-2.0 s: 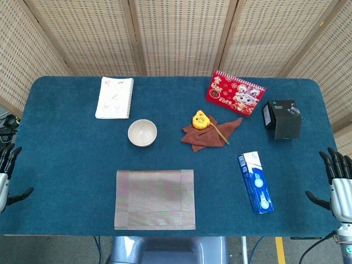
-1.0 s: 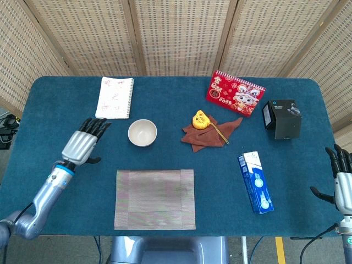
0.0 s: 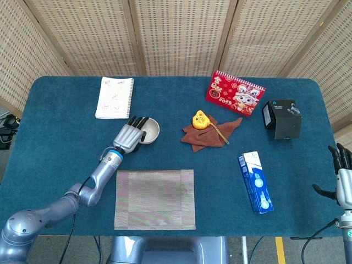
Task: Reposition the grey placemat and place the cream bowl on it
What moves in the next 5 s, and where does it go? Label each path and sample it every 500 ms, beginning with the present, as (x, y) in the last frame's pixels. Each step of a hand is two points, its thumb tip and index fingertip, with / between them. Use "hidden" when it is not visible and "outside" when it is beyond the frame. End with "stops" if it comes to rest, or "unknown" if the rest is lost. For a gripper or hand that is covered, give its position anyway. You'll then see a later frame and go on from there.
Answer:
cream bowl: (146, 131) (134, 114) (72, 106) (48, 120) (47, 132) (50, 125) stops
left robot hand: (138, 147)/(142, 140) (123, 128)/(127, 118) (64, 122)/(66, 111) (46, 134)/(45, 118) (66, 148)/(66, 115) (105, 193)/(112, 180) (116, 219)/(122, 212) (117, 227)/(123, 223) (115, 225)/(120, 222) (120, 223)/(123, 222) (120, 223)/(123, 221)
right robot hand: (313, 185)/(329, 146) (311, 186)/(327, 147) (306, 188)/(319, 150) (304, 189)/(316, 150) (305, 188)/(317, 150) (306, 189)/(319, 150) (307, 188)/(321, 149) stops

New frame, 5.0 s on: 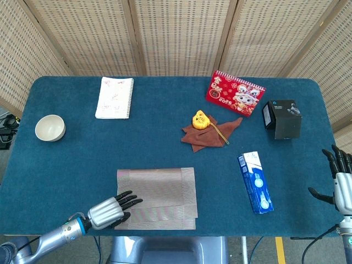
grey placemat: (156, 199) (155, 199) (153, 194) (154, 184) (156, 173) stops
left robot hand: (120, 223)/(123, 221) (123, 203)/(125, 201) (117, 160)/(123, 154) (121, 136)/(125, 122) (115, 130)/(116, 101) (92, 135)/(90, 98) (49, 163)/(40, 123) (37, 170)/(26, 129) (34, 168)/(22, 127) stops
right robot hand: (309, 188)/(322, 150) (309, 189)/(322, 150) (309, 188)/(323, 150) (311, 187)/(326, 149) (308, 187)/(322, 149) (297, 191)/(304, 153) (259, 205)/(246, 175) (222, 221)/(197, 204) (204, 227)/(177, 215) (195, 227)/(171, 217) (192, 226)/(170, 217)

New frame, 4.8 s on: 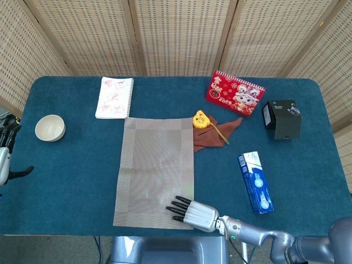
grey placemat: (156, 174) (156, 174) (157, 175) (160, 178) (178, 180) (193, 176) (201, 171) (209, 168) stops
left robot hand: (33, 167)/(20, 126) (33, 167)/(20, 126) (33, 167)/(20, 126) (33, 167)/(20, 126) (35, 168)/(23, 127) (37, 168)/(26, 128) (37, 168)/(26, 128) (43, 170)/(34, 130) (69, 173)/(73, 135) (108, 184)/(123, 155) (139, 197)/(158, 179)
right robot hand: (195, 227)/(173, 218) (188, 225)/(167, 215) (182, 222)/(166, 212) (185, 218)/(176, 211) (214, 202)/(206, 197) (227, 178)/(220, 172) (226, 158)/(219, 152) (253, 152)/(238, 132) (286, 160)/(279, 129) (299, 173)/(304, 136) (297, 181)/(309, 142)

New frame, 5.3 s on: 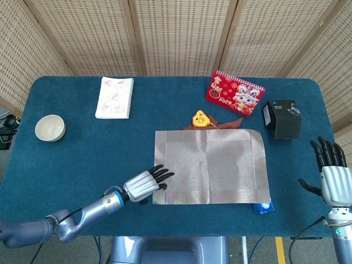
grey placemat: (211, 167) (211, 167) (211, 167) (211, 168) (205, 171) (188, 179) (173, 188) (170, 191) (167, 192) stops
left robot hand: (147, 202)/(165, 189) (151, 202)/(167, 191) (155, 200)/(170, 191) (158, 198)/(172, 191) (157, 195)/(163, 191) (135, 200)/(141, 195) (123, 215)/(128, 210) (121, 220)/(126, 215) (116, 219)/(135, 202) (100, 192)/(117, 159) (62, 158)/(63, 122)
right robot hand: (299, 180)/(311, 141) (300, 179)/(312, 141) (298, 180)/(310, 141) (298, 180)/(310, 141) (298, 180)/(311, 141) (297, 181)/(310, 142) (295, 182)/(308, 143) (295, 183)/(308, 143) (294, 183)/(307, 144) (293, 184)/(305, 145) (292, 185)/(302, 146)

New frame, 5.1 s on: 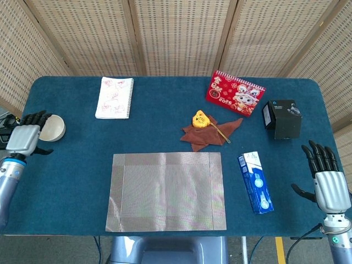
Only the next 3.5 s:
cream bowl: (50, 128) (50, 128) (51, 128) (62, 125) (107, 137) (150, 178) (159, 186) (159, 188)
left robot hand: (53, 151)/(51, 115) (43, 151)/(38, 127) (51, 145)/(50, 138) (60, 141)/(60, 136) (98, 152)/(100, 147) (134, 187)/(137, 184) (144, 196)/(150, 190) (137, 188)/(157, 164)

